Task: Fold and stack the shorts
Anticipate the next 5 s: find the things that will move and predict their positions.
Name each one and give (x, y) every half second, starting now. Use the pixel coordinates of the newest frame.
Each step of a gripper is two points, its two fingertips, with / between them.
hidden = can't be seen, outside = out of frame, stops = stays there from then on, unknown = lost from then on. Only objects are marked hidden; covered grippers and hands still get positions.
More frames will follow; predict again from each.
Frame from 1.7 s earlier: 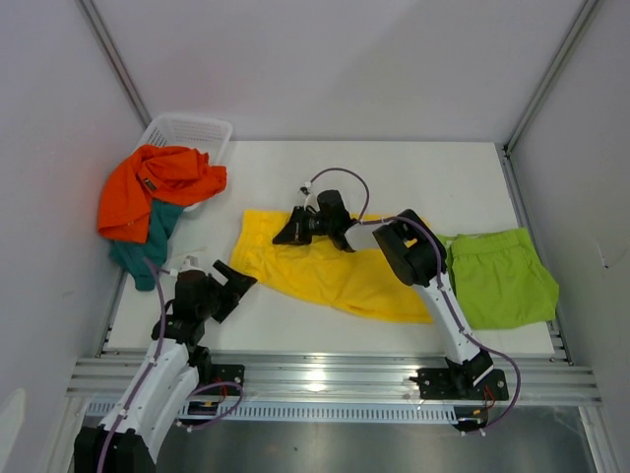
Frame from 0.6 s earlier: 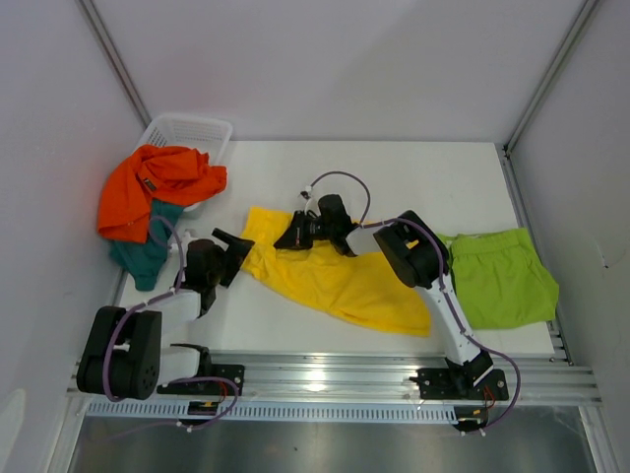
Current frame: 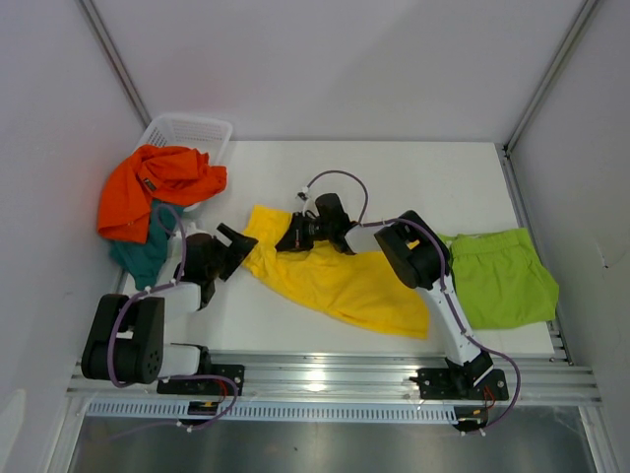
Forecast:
yellow shorts: (344, 271) (343, 271) (343, 271) (342, 271) (339, 271) (333, 270) (327, 269) (322, 268) (329, 266) (335, 267) (335, 267)
robot's left gripper: (239, 260)/(255, 240) (241, 257)/(254, 243) (246, 251)/(247, 250) (245, 249)/(247, 249) (238, 248)/(239, 247) (237, 245)/(239, 244) (239, 239)/(241, 239) (262, 241)/(264, 241) (283, 247)/(285, 247) (277, 242)/(279, 243) (278, 243)/(280, 243)
robot's right gripper: (276, 250)/(276, 250) (275, 252)/(275, 252) (274, 253)/(274, 253) (272, 248)/(276, 249) (302, 243)/(302, 243) (311, 282)/(311, 282) (301, 283)/(301, 283) (279, 279)/(279, 279) (281, 274)/(281, 274) (300, 258)/(300, 258) (306, 262)/(306, 262)

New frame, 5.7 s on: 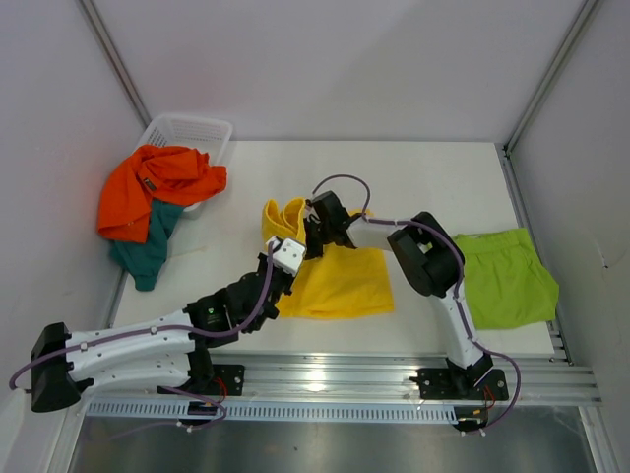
yellow shorts: (329, 263) (332, 264) (344, 265) (330, 262) (324, 262) (325, 263) (332, 264) (339, 265) (342, 266) stops
robot's left gripper: (293, 250)/(295, 251) (296, 250)/(298, 251) (306, 251)/(308, 252) (313, 249)/(315, 250) (307, 249)/(309, 250) (321, 257)/(322, 258) (351, 254)/(353, 255) (366, 264)/(369, 268) (366, 261)/(391, 290) (310, 231)/(340, 243) (334, 267)/(357, 279)
robot's right gripper: (287, 259)/(287, 259) (340, 232)/(340, 232) (360, 278)/(360, 278) (338, 282)/(338, 282) (331, 273)/(331, 273) (357, 249)/(357, 249) (395, 254)/(395, 254) (417, 260)/(417, 260) (420, 259)/(420, 259) (373, 242)/(375, 244) (353, 248)/(355, 250)

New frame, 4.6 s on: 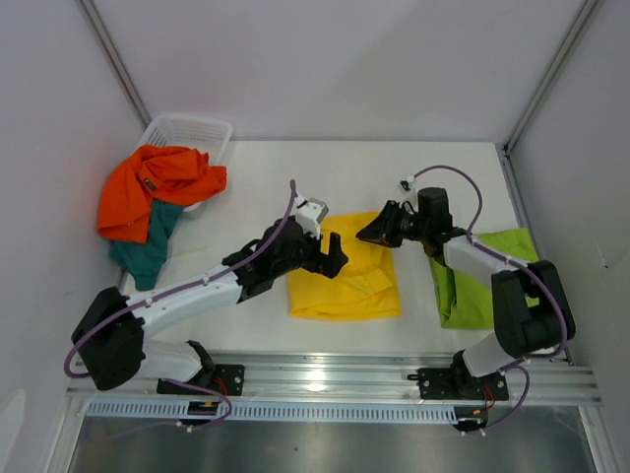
yellow shorts: (344, 266) (345, 263) (345, 260) (345, 261) (349, 262) (351, 263) (349, 263) (349, 263) (349, 263) (354, 264) (360, 268)
robot's left gripper: (319, 245)/(346, 258) (338, 277)/(360, 290) (339, 276)/(360, 291) (317, 260)/(342, 271) (306, 260)/(332, 270) (300, 244)/(329, 252) (295, 208)/(322, 212) (297, 211)/(322, 215) (296, 206)/(321, 210) (296, 208)/(321, 213) (301, 214)/(325, 219)
robot's right gripper: (358, 235)/(360, 236) (353, 247)/(354, 248) (357, 230)/(360, 233) (363, 275)/(363, 275) (362, 258)/(378, 266) (379, 264)/(404, 276) (352, 303)/(375, 327) (352, 288)/(365, 317) (352, 288)/(364, 314) (362, 301)/(362, 301) (402, 299)/(402, 299)

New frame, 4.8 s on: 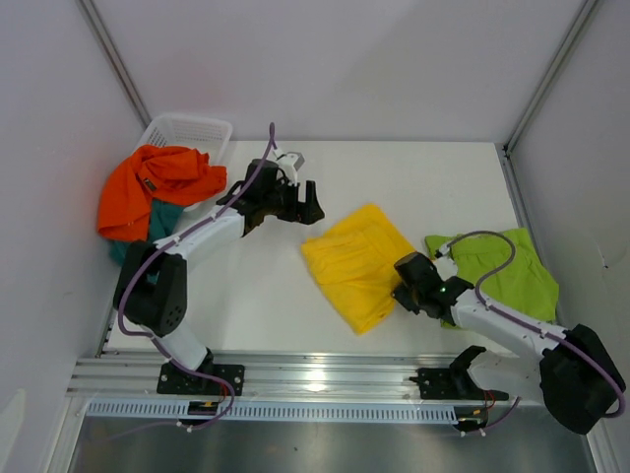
yellow shorts: (360, 267) (359, 270) (359, 273) (360, 274) (358, 275) (357, 279) (375, 271) (434, 257) (489, 272) (503, 275) (504, 272)
robot's left gripper: (298, 210)/(323, 215) (319, 225)/(342, 232) (327, 232)/(348, 242) (329, 242)/(344, 251) (336, 254)/(336, 254) (319, 274)/(319, 274) (332, 267)/(332, 267) (394, 260)/(394, 260) (455, 273)/(455, 273) (474, 285)/(474, 285) (466, 271)/(466, 271)
robot's right gripper: (395, 295)/(395, 295) (395, 301)/(395, 301) (395, 303)/(395, 303) (397, 303)/(397, 303) (400, 302)/(400, 302) (402, 281)/(402, 281) (422, 263)/(422, 263) (485, 243)/(485, 243) (543, 260)/(543, 260) (554, 264)/(554, 264) (543, 262)/(543, 262)

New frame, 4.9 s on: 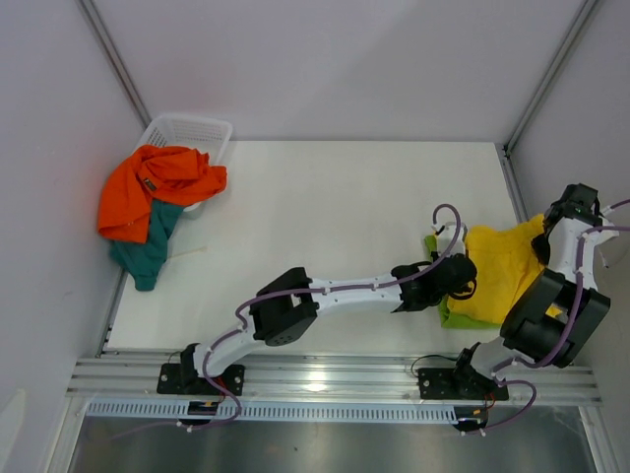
yellow shorts: (504, 272) (501, 274) (496, 275) (493, 275) stops
robot's left gripper: (467, 273)/(467, 273) (457, 276)/(490, 280) (433, 279)/(467, 283) (403, 271)/(436, 273) (372, 255)/(405, 255) (368, 256)/(401, 256) (364, 259)/(398, 260) (359, 256)/(392, 256) (316, 245)/(350, 244) (238, 253)/(271, 247) (225, 275)/(258, 271)
robot's right gripper: (544, 263)/(544, 263) (539, 258)/(544, 266) (540, 214)/(558, 235) (490, 216)/(501, 244) (466, 248)/(463, 272) (483, 218)/(488, 240) (455, 238)/(457, 262) (440, 254)/(443, 280) (416, 215)/(436, 225) (419, 220)/(449, 223) (399, 269)/(426, 265)

